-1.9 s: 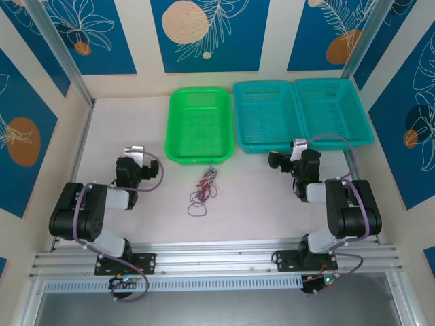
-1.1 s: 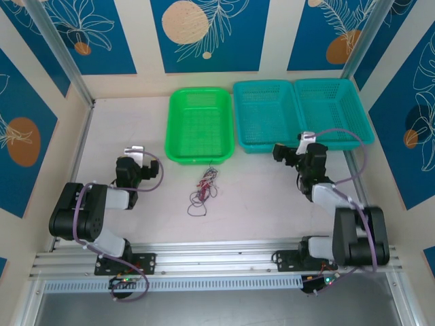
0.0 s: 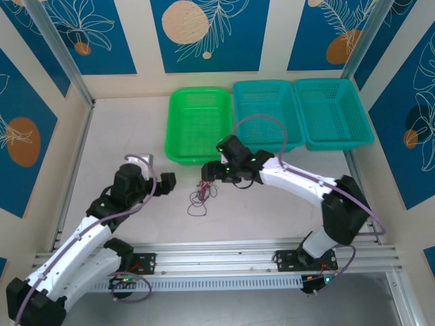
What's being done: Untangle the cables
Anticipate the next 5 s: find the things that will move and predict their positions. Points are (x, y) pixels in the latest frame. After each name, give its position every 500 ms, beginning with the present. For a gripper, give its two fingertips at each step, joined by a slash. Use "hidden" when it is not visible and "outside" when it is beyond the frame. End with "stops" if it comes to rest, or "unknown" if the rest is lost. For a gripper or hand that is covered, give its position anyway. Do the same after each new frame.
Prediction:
long black cable: (209, 181) (211, 180) (213, 177) (216, 168) (220, 160) (227, 142) (227, 130) (217, 141) (218, 144) (224, 164) (221, 173)
black cable: (198, 202) (198, 202) (198, 201) (196, 200) (195, 199) (189, 202) (179, 207) (173, 209) (175, 206) stops
black cable: (208, 187) (210, 189) (212, 189) (212, 187) (213, 185) (207, 183) (199, 183) (200, 185) (204, 186) stops
red cable: (203, 192) (204, 191) (206, 190) (206, 189) (205, 188) (201, 189) (193, 193) stops
red cable: (205, 185) (207, 186) (209, 186) (209, 185) (210, 184) (204, 186) (197, 189) stops
white cable: (207, 181) (209, 182) (211, 182) (213, 181) (215, 180) (209, 180) (200, 183) (200, 186) stops
robot's left gripper: (148, 174)/(171, 174) (159, 190)/(181, 194) (185, 183)/(203, 192) (206, 175)/(220, 180) (197, 185)/(211, 185) (191, 188)/(205, 187) (169, 196)/(185, 192) (166, 172)/(186, 177) (214, 154)/(232, 164) (226, 145)/(226, 145) (224, 157)/(224, 157)
robot's right gripper: (206, 175)/(222, 175) (211, 167)/(211, 167) (204, 157)/(205, 157) (203, 151)/(203, 151) (225, 104)/(225, 104) (260, 51)/(260, 51) outside (237, 39)/(237, 40) (230, 50)/(230, 50) (278, 104)/(278, 105) (277, 154)/(288, 172)

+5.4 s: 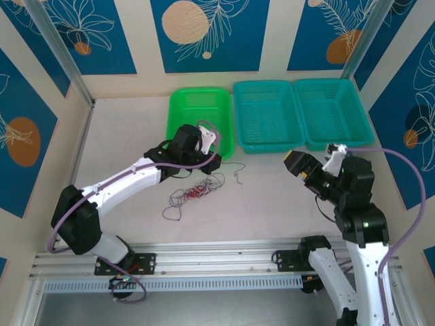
long black cable: (217, 177) (216, 177) (216, 177) (218, 170) (224, 165) (229, 160) (255, 131) (266, 98) (264, 119) (262, 140) (261, 152)
black cable: (175, 204) (175, 204) (175, 204) (175, 204) (175, 203) (177, 202) (187, 202) (184, 200) (175, 198) (166, 196) (162, 195)
black cable: (205, 186) (205, 186) (205, 186) (203, 185) (203, 183) (203, 177) (205, 173) (198, 163) (197, 170) (196, 176) (195, 180)
red cable: (194, 193) (193, 193) (192, 193) (192, 193) (192, 192) (192, 190) (196, 184) (190, 175) (188, 181) (187, 187) (185, 191)
red cable: (198, 190) (198, 190) (198, 190) (198, 190) (198, 188) (198, 185) (201, 179) (195, 168) (195, 175) (195, 181) (194, 186)
white cable: (202, 187) (202, 187) (202, 187) (201, 186) (203, 183) (203, 178) (207, 173) (202, 158) (201, 166) (200, 175) (199, 181)
robot's left gripper: (220, 160)/(221, 160) (225, 162)/(225, 162) (221, 167)/(222, 168) (205, 171)/(218, 187) (199, 183)/(215, 191) (199, 184)/(205, 186) (192, 184)/(202, 187) (187, 186)/(188, 186) (181, 186)/(181, 186) (163, 183)/(175, 183) (174, 175)/(189, 185)
robot's right gripper: (286, 155)/(299, 166) (231, 177)/(242, 159) (222, 168)/(222, 167) (226, 148)/(226, 148) (234, 141)/(234, 141) (245, 130)/(246, 130) (313, 59)/(313, 59) (341, 16)/(341, 17) (375, 11)/(375, 11) (314, 65)/(314, 65) (298, 80)/(298, 81)

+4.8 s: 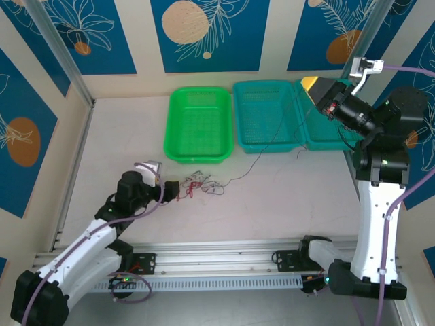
long black cable: (260, 152) (261, 153) (263, 154) (265, 162) (257, 202) (256, 202) (257, 202) (258, 194) (257, 179) (257, 163) (218, 139)
black cable: (161, 195) (163, 196) (164, 197) (169, 204) (185, 216) (194, 212) (195, 212) (196, 212) (199, 212) stops
red cable: (186, 191) (184, 192) (182, 194) (181, 195) (182, 194) (185, 192) (184, 193) (181, 194) (179, 198) (177, 202) (177, 202)
red cable: (194, 185) (193, 186) (192, 187) (190, 186) (191, 185) (194, 183) (194, 184) (192, 186) (191, 190) (190, 194) (190, 194)
white cable: (199, 181) (199, 182) (199, 182) (199, 182) (200, 181) (202, 178) (202, 178) (200, 180) (197, 184) (194, 188) (193, 188)
robot's left gripper: (160, 177)/(177, 181) (198, 175)/(210, 192) (196, 176)/(206, 190) (196, 187)/(197, 188) (197, 183)/(197, 184) (200, 178)/(200, 179) (200, 180)/(200, 181) (198, 172)/(199, 173) (174, 182)/(175, 183) (174, 178)/(191, 186) (165, 178)/(186, 188)
robot's right gripper: (304, 80)/(304, 80) (297, 84)/(297, 84) (305, 90)/(305, 90) (330, 122)/(330, 123) (301, 160)/(318, 171) (234, 193)/(244, 186) (219, 191)/(223, 188) (246, 174)/(246, 174) (282, 162)/(283, 162) (242, 86)/(242, 86) (211, 7)/(211, 7)

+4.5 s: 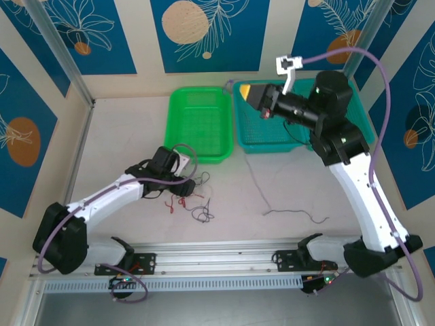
long black cable: (257, 163) (218, 139) (197, 130) (200, 139) (199, 138) (198, 138) (202, 129) stops
black cable: (202, 213) (202, 213) (202, 213) (202, 213) (202, 213) (202, 213) (202, 213) (202, 213) (202, 213) (205, 204) (208, 195)
robot's left gripper: (175, 178)/(191, 186) (165, 178)/(186, 187) (162, 178)/(184, 187) (161, 180)/(183, 189) (174, 186)/(191, 198) (175, 187)/(192, 200) (170, 185)/(189, 195) (168, 188)/(188, 189) (174, 188)/(195, 188) (176, 189)/(197, 188) (180, 192)/(194, 191)
robot's right gripper: (243, 88)/(243, 88) (212, 6)/(212, 5) (187, 97)/(192, 97) (200, 97)/(219, 100) (203, 164)/(219, 172) (198, 169)/(199, 169) (194, 115)/(201, 119) (216, 122)/(233, 128) (211, 196)/(229, 194) (208, 201)/(213, 201) (211, 194)/(212, 194)

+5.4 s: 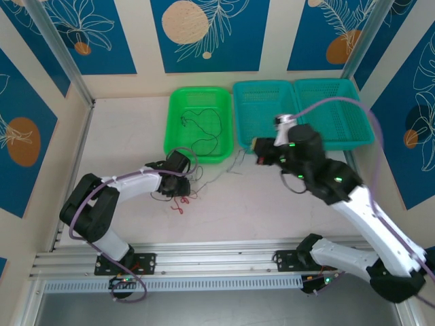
black cable: (228, 168) (322, 105) (278, 81) (251, 81) (214, 91) (195, 125) (192, 137) stops
black cable: (192, 175) (184, 176) (184, 177) (184, 177) (184, 177) (184, 177) (184, 177) (184, 177) (184, 177) (202, 188) (196, 190)
red cable: (179, 204) (175, 207) (173, 207) (173, 207) (173, 207) (173, 207) (173, 207) (173, 207) (179, 211) (184, 212) (184, 212)
red cable: (186, 194) (181, 196) (181, 196) (181, 196) (181, 196) (181, 196) (181, 196) (181, 196) (188, 198) (196, 204) (197, 204)
white cable: (184, 185) (178, 189) (179, 190) (179, 190) (179, 190) (179, 190) (179, 190) (179, 190) (186, 190) (200, 194) (200, 194)
robot's left gripper: (177, 192)/(185, 191) (171, 195)/(180, 194) (166, 184)/(188, 183) (154, 167)/(178, 167) (150, 166)/(174, 169) (149, 167)/(174, 170) (152, 174)/(176, 175) (161, 188)/(176, 185) (178, 192)/(178, 192) (181, 184)/(191, 186) (170, 178)/(182, 179)
robot's right gripper: (254, 142)/(254, 142) (333, 86)/(333, 86) (312, 51)/(313, 51) (258, 23)/(258, 24) (229, 39)/(230, 39) (192, 103)/(201, 109) (214, 88)/(229, 99) (239, 140)/(255, 149) (230, 159)/(247, 164) (216, 178)/(232, 176) (191, 199)/(209, 193)

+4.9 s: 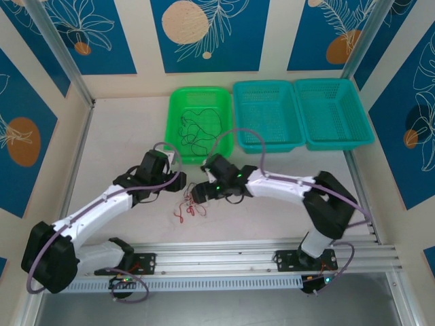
black cable: (197, 190) (193, 190) (201, 189) (210, 188) (214, 187) (206, 178) (165, 173) (164, 138) (174, 107) (192, 100) (195, 121)
red cable: (184, 212) (184, 212) (193, 213) (201, 215) (207, 216) stops
red cable: (196, 204) (197, 204) (207, 198) (216, 192) (221, 187) (229, 181) (280, 186) (264, 193) (250, 199) (244, 202) (245, 203)
white cable: (200, 194) (200, 194) (208, 187) (215, 181) (220, 175) (231, 173) (281, 179) (264, 185) (250, 190) (243, 194) (244, 194)
robot's left gripper: (170, 177)/(183, 178) (163, 177)/(176, 177) (179, 177)/(190, 177) (196, 178)/(206, 179) (203, 182)/(210, 182) (196, 175)/(196, 175) (155, 161)/(155, 161) (148, 137)/(148, 137) (166, 80)/(166, 80) (184, 88)/(189, 88) (185, 123)/(199, 123)
robot's right gripper: (196, 196)/(213, 191) (199, 196)/(199, 196) (223, 188)/(223, 188) (225, 182)/(225, 182) (224, 179)/(224, 179) (234, 174)/(234, 174) (289, 180)/(289, 180) (286, 183)/(286, 183) (254, 191)/(254, 191) (249, 193)/(249, 193) (250, 193)/(250, 193)

